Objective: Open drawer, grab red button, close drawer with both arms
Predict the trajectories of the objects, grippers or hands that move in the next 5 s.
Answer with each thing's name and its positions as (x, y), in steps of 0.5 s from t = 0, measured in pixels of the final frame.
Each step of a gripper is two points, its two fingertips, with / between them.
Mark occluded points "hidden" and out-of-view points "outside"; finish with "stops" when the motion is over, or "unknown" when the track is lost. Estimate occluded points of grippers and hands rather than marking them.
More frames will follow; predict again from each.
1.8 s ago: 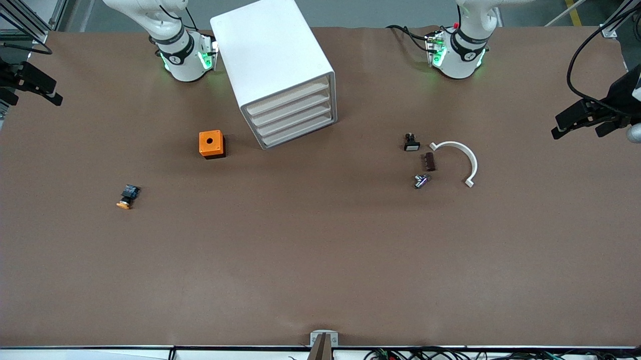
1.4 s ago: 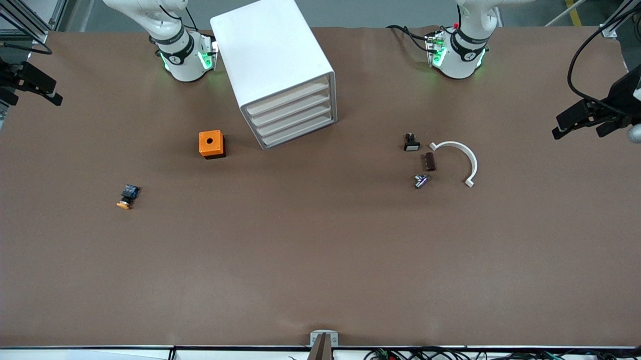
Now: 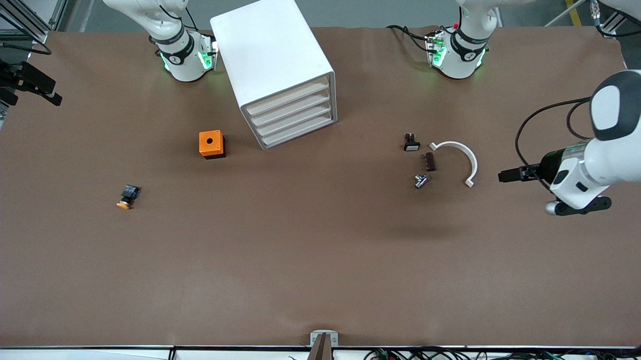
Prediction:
robot's left gripper: (501, 178)/(532, 173) (464, 182)/(493, 174) (420, 178)/(448, 166) (391, 173)/(413, 153) (374, 160)/(388, 134) (356, 150)/(363, 123) (341, 142)/(343, 118) (331, 132)/(331, 118) (322, 121)/(322, 108) (317, 111)/(317, 98) (315, 102)/(316, 92)

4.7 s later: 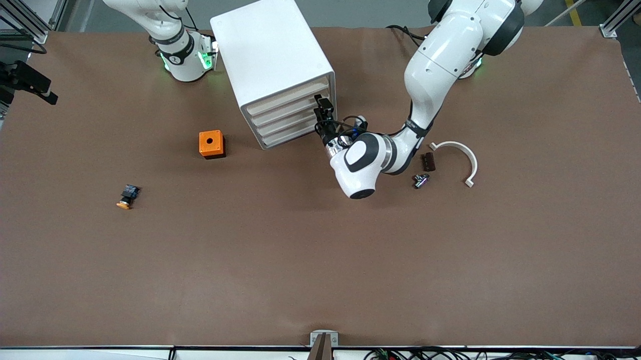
white drawer: (280, 80) (280, 80) (280, 80) (287, 95) (295, 111) (298, 117) (300, 123) stops
red push button: hidden hidden hidden hidden (306, 116) (308, 121) (310, 127) stops
robot's left gripper: (316, 108)/(316, 95) (314, 98)/(315, 91) (314, 93)/(314, 91) (319, 103)/(319, 101) (329, 120)/(329, 117) (339, 133)/(339, 131) (344, 147)/(346, 133) (352, 171)/(363, 146) (360, 175)/(380, 151) (380, 200)/(403, 182) (397, 218)/(422, 203)
robot's right gripper: (13, 100)/(54, 101) (17, 107)/(58, 108) (38, 133)/(75, 134) (46, 129)/(80, 137) (65, 127)/(95, 140) (134, 124)/(161, 144) (222, 120)/(243, 143) (279, 123)/(297, 145) (296, 115)/(314, 137) (304, 117)/(321, 138) (305, 118)/(322, 139)

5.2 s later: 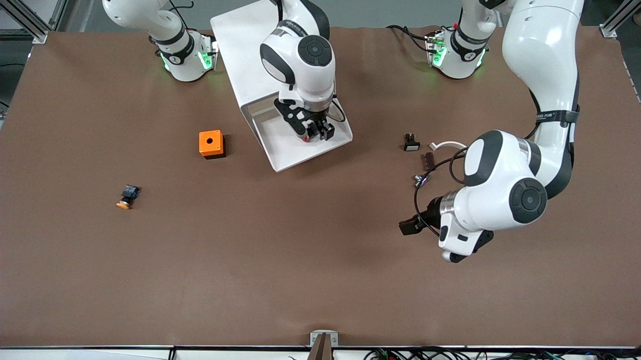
red push button: (311, 130) (308, 136) (298, 145) (234, 179) (180, 202) (163, 203) (154, 199) stops
robot's left gripper: (402, 225)/(427, 210) (394, 230)/(415, 208) (392, 231)/(411, 207) (393, 231)/(413, 208) (378, 223)/(400, 203) (351, 207)/(375, 190) (330, 191)/(355, 176) (320, 181)/(346, 169) (314, 174)/(340, 163) (311, 167)/(337, 157) (302, 157)/(327, 147)
robot's right gripper: (307, 119)/(323, 138) (314, 124)/(321, 133) (303, 135)/(311, 144) (237, 167)/(248, 175) (178, 192)/(190, 197) (162, 195)/(173, 197) (150, 191)/(161, 193) (148, 191)/(159, 193) (150, 190)/(161, 193) (148, 190)/(160, 192) (141, 188)/(164, 194)

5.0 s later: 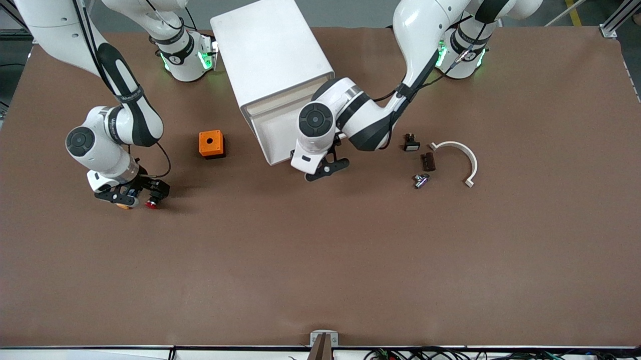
white drawer: (296, 119) (290, 103) (286, 93) (283, 86) (280, 80) stops
robot's left gripper: (302, 158)/(328, 148) (292, 144)/(317, 134) (288, 136)/(312, 125) (284, 126)/(308, 115) (283, 123)/(307, 113) (283, 126)/(307, 116) (290, 144)/(315, 131) (323, 177)/(346, 158) (373, 209)/(393, 187) (403, 223)/(422, 200) (458, 214)/(484, 199)
robot's right gripper: (141, 188)/(165, 193) (128, 183)/(154, 188) (85, 166)/(117, 171) (51, 157)/(87, 159) (38, 149)/(76, 151) (41, 147)/(78, 149) (28, 148)/(66, 151) (1, 139)/(41, 143) (4, 132)/(43, 137) (20, 112)/(59, 115) (17, 111)/(58, 113)

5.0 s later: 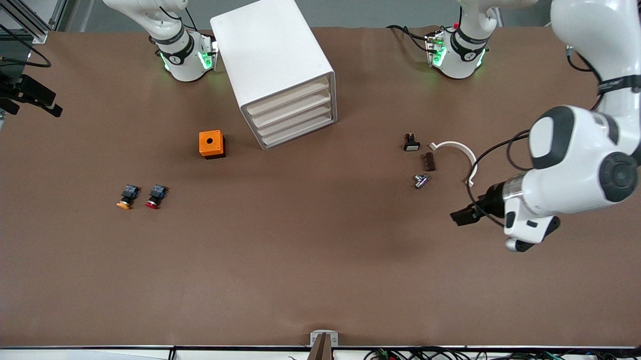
robot's left gripper: (454, 217)/(479, 200) (504, 178)/(536, 172) (529, 133)/(567, 132) (539, 118)/(579, 118) (554, 142)/(596, 141) stops
robot's right gripper: (19, 111)/(59, 113) (15, 109)/(56, 110) (15, 104)/(57, 105) (15, 100)/(57, 100) stops

